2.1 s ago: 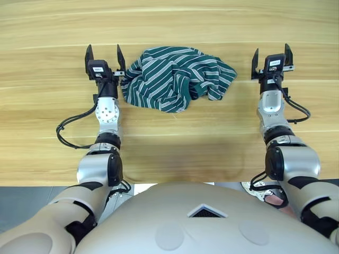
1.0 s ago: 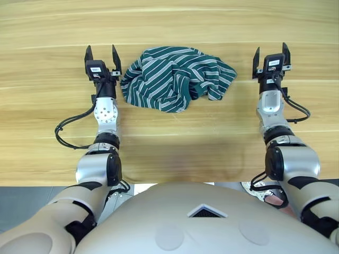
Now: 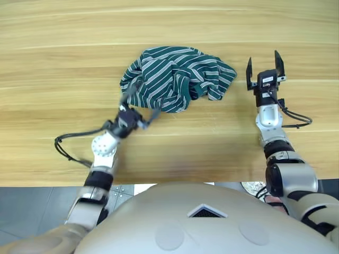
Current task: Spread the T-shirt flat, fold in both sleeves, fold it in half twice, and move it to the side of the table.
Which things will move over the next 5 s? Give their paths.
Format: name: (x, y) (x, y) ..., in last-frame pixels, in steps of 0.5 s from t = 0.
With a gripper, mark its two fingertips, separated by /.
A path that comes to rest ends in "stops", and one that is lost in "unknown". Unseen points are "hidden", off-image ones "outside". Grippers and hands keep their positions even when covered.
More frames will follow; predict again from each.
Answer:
green striped T-shirt: (175, 78) (175, 78) (175, 79) (175, 79) (176, 79) (176, 79) (177, 79) (179, 80) (179, 81) (196, 99) hidden
left gripper: (137, 85)/(161, 105) (148, 97)/(161, 112) (151, 97)/(166, 114) (144, 94)/(158, 110) (145, 94)/(155, 106) (149, 95)/(154, 101) (139, 89)/(142, 92) (125, 80)/(128, 82) (120, 77)/(122, 79) (127, 95)/(129, 98) outside
right gripper: (251, 57)/(275, 50) (237, 69)/(261, 57) (233, 77)/(255, 65) (231, 79)/(253, 66) (223, 89)/(243, 74) (213, 102)/(230, 85) (214, 104)/(227, 90) (218, 105)/(227, 93) (222, 103)/(225, 97) (266, 91)/(269, 87) outside

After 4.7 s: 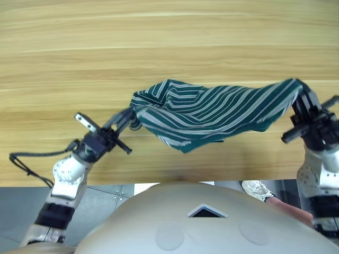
green striped T-shirt: (208, 111) hidden (187, 57) (183, 64) (183, 66) (186, 77) (188, 85) (188, 84) (185, 83) (182, 84) (181, 83)
left gripper: (132, 107)/(135, 111) outside (135, 91)/(136, 93) (121, 99)/(126, 105) (121, 94)/(132, 105) (116, 84)/(131, 98) (132, 52)/(144, 69) (175, 14)/(176, 31) (164, 48)/(166, 62) (157, 50)/(162, 63) (112, 20)/(124, 37)
right gripper: (295, 85)/(298, 80) outside (243, 94)/(245, 91) (237, 110)/(243, 104) (222, 99)/(230, 88) (211, 116)/(218, 105) (208, 116)/(214, 105) (209, 91)/(216, 80) (206, 116)/(209, 107) (209, 123)/(213, 114) (225, 95)/(234, 85)

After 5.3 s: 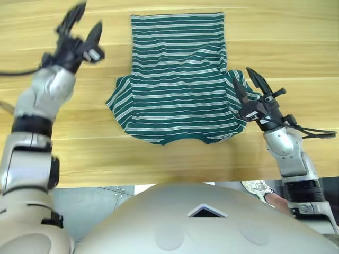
left gripper: (85, 3)/(101, 21) (99, 108)/(108, 120) (111, 111)/(119, 123) (117, 93)/(123, 110) (109, 88)/(116, 102) (111, 89)/(116, 98) (114, 89)/(116, 94) (114, 98)/(117, 104) (113, 114)/(118, 124) (111, 108)/(116, 119) (109, 96)/(113, 108)
right gripper: (234, 78)/(247, 67) (236, 71)/(248, 61) (239, 75)/(251, 66) (244, 80)/(255, 71) (243, 81)/(255, 73) (243, 82)/(254, 74) (242, 83)/(253, 74) (241, 85)/(252, 76) (240, 87)/(251, 78) (240, 89)/(250, 79) (240, 90)/(250, 81)

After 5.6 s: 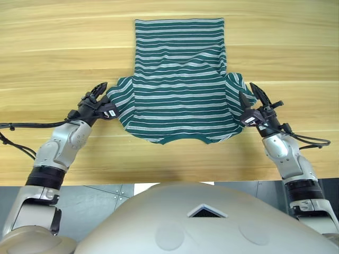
green striped T-shirt: (182, 85) (182, 84) (183, 84) (184, 83) (185, 83) (186, 85) (184, 87) (182, 89) (180, 90) stops
left gripper: (107, 82)/(110, 94) (117, 85)/(120, 93) (127, 87)/(129, 92) (137, 87)/(138, 90) (146, 90)/(147, 92) (153, 102)/(155, 105) (150, 112)/(155, 118) (148, 122)/(156, 131) (146, 127)/(155, 137) (144, 128)/(154, 139) (147, 116)/(155, 129)
right gripper: (239, 91)/(250, 83) (239, 91)/(250, 83) (239, 91)/(250, 83) (239, 92)/(249, 83) (237, 93)/(247, 85) (241, 92)/(252, 83) (254, 85)/(266, 76) (266, 79)/(279, 69) (261, 90)/(269, 80) (244, 113)/(242, 102) (248, 104)/(249, 96)

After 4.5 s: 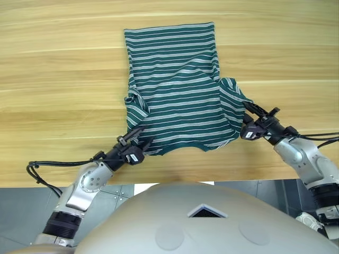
left gripper: (144, 128)/(154, 139) (147, 116)/(155, 129) (147, 116)/(159, 128) (150, 114)/(161, 126) (153, 113)/(163, 126) (138, 108)/(152, 120) (136, 119)/(146, 132) (141, 135)/(143, 148) (145, 134)/(147, 147) (145, 139)/(146, 146) (146, 146)/(147, 148)
right gripper: (244, 113)/(242, 102) (248, 104)/(249, 96) (250, 97)/(249, 94) (238, 98)/(238, 94) (222, 102)/(222, 99) (211, 111)/(216, 101) (222, 119)/(228, 108) (238, 129)/(243, 117) (233, 137)/(234, 123) (232, 136)/(232, 128) (232, 139)/(232, 135)

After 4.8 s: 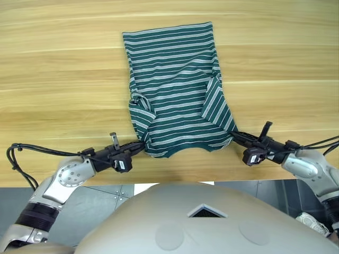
green striped T-shirt: (176, 91) (175, 105) (171, 80) (169, 76) (168, 71) (166, 67) (177, 81) (212, 102) stops
left gripper: (145, 142)/(146, 145) (147, 151)/(149, 153) (128, 76)/(131, 81) (114, 64)/(121, 67) (100, 52)/(111, 53) (86, 40)/(101, 40) (74, 54)/(89, 55) (109, 33)/(127, 45) (208, 121)/(206, 138) (185, 119)/(188, 136) (184, 120)/(188, 136)
right gripper: (231, 135)/(230, 132) (235, 143)/(235, 139) (224, 53)/(224, 47) (208, 48)/(211, 39) (193, 42)/(199, 31) (177, 37)/(186, 23) (161, 97)/(163, 81) (230, 103)/(242, 84) (254, 66)/(276, 48) (219, 139)/(229, 120) (216, 134)/(224, 118)

